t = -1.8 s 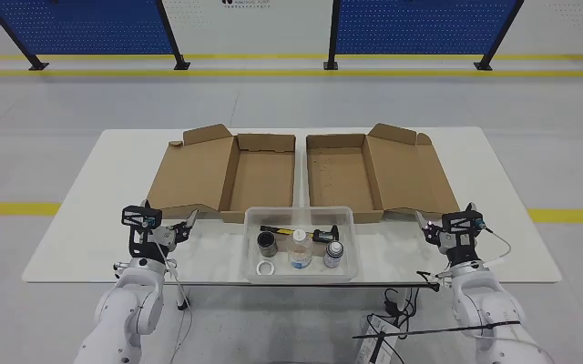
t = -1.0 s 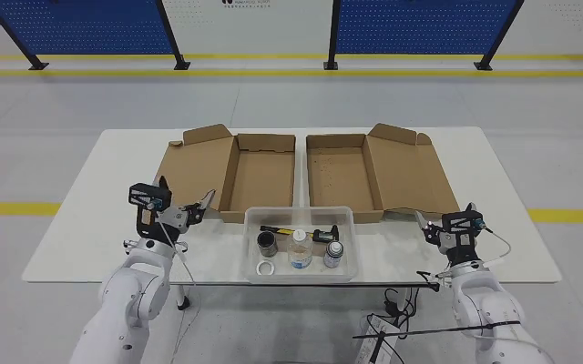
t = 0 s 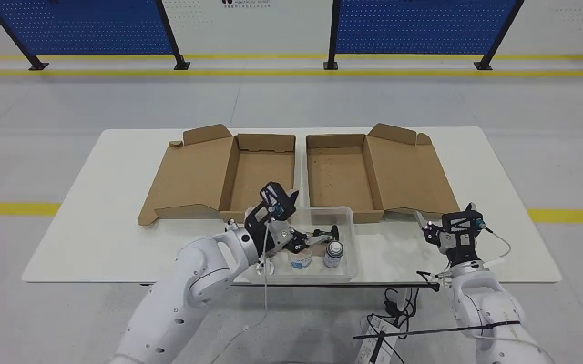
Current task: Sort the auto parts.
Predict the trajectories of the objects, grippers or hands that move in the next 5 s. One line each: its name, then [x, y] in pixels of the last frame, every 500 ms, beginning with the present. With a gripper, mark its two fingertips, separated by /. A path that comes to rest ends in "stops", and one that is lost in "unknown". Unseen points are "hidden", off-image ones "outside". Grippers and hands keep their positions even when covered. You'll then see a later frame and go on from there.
clear plastic bottle: [300, 249] [300, 249] [300, 249] [301, 249] [310, 246] [310, 242] [311, 238] [310, 235] [306, 243] [300, 231] [286, 197]
left gripper: [298, 191]/[330, 236] [294, 199]/[324, 242] [293, 209]/[321, 249] [294, 218]/[320, 254] [302, 225]/[320, 252] [302, 223]/[320, 247] [302, 221]/[320, 242] [297, 217]/[321, 239] [292, 223]/[315, 250] [283, 211]/[306, 237] [269, 179]/[294, 200]

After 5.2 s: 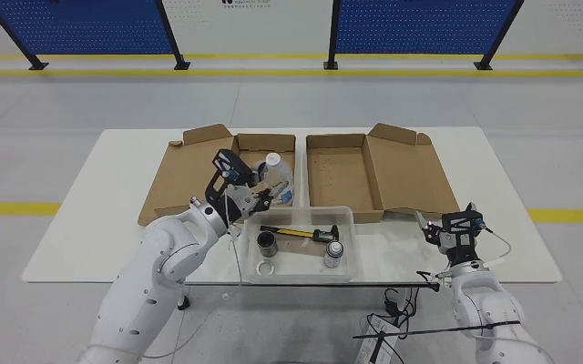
clear plastic bottle: [279, 180] [258, 169] [248, 172] [246, 178] [244, 184] [242, 185] [239, 187] stops
left gripper: [263, 164]/[288, 183] [245, 155]/[268, 170] [236, 159]/[258, 170] [234, 167]/[256, 175] [232, 174]/[254, 179] [226, 173]/[258, 182] [220, 173]/[262, 184] [225, 173]/[269, 191] [233, 173]/[276, 199] [280, 198]/[314, 235] [310, 215]/[340, 253]

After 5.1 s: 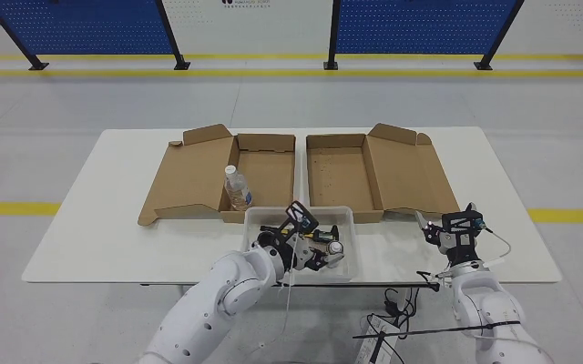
small spray can: [333, 255] [333, 255] [333, 255] [333, 255] [334, 254] [334, 251] [327, 251] [315, 252] [304, 253] [294, 239] [285, 217]
left gripper: [315, 217]/[344, 255] [325, 227]/[349, 265] [330, 231]/[347, 259] [332, 233]/[346, 257] [333, 233]/[347, 256] [333, 230]/[348, 253] [324, 231]/[340, 254] [311, 234]/[327, 256] [297, 236]/[314, 258] [286, 224]/[304, 244] [278, 201]/[296, 220]

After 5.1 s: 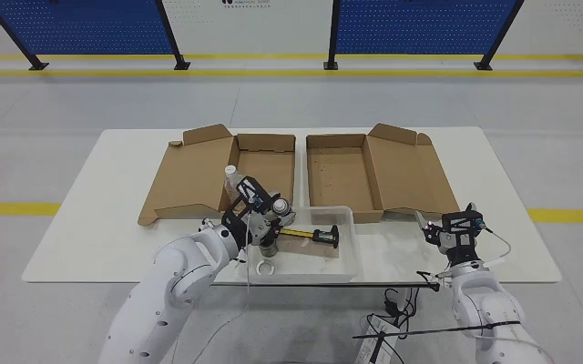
small spray can: [283, 212] [276, 197] [276, 187] [279, 190] [277, 193] [276, 196] stops
left gripper: [276, 197]/[294, 215] [267, 183]/[287, 196] [266, 177]/[287, 183] [269, 179]/[290, 185] [265, 180]/[294, 188] [262, 180]/[298, 191] [259, 181]/[302, 195] [267, 184]/[307, 209] [280, 210]/[310, 248] [285, 225]/[311, 266] [284, 222]/[308, 257]

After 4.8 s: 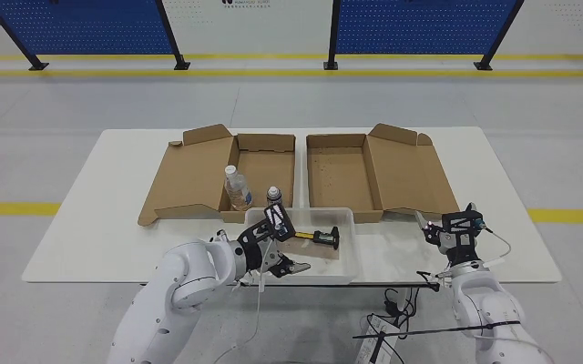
left gripper: [285, 225]/[311, 266] [282, 218]/[305, 244] [278, 225]/[291, 243] [271, 232]/[279, 243] [267, 236]/[273, 243] [264, 237]/[270, 243] [263, 237]/[268, 244] [261, 238]/[267, 244] [262, 237]/[268, 244] [267, 236]/[273, 246] [270, 234]/[276, 246]

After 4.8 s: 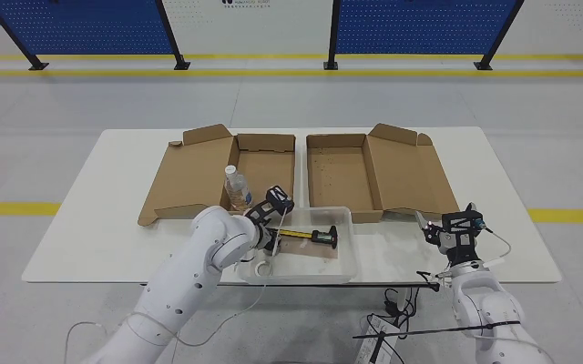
dark metal cylinder: [270, 244] [270, 243] [270, 243] [274, 245] [275, 246] [276, 246] [277, 247] [281, 248] [286, 244] [292, 247] [301, 259]
left gripper: [271, 234]/[276, 247] [270, 233]/[275, 246] [270, 233]/[275, 245] [273, 235]/[278, 246] [274, 236]/[278, 246] [275, 237]/[279, 246] [276, 238]/[279, 246] [278, 239]/[282, 247] [283, 237]/[286, 245] [289, 239]/[291, 248] [297, 250]/[297, 259]

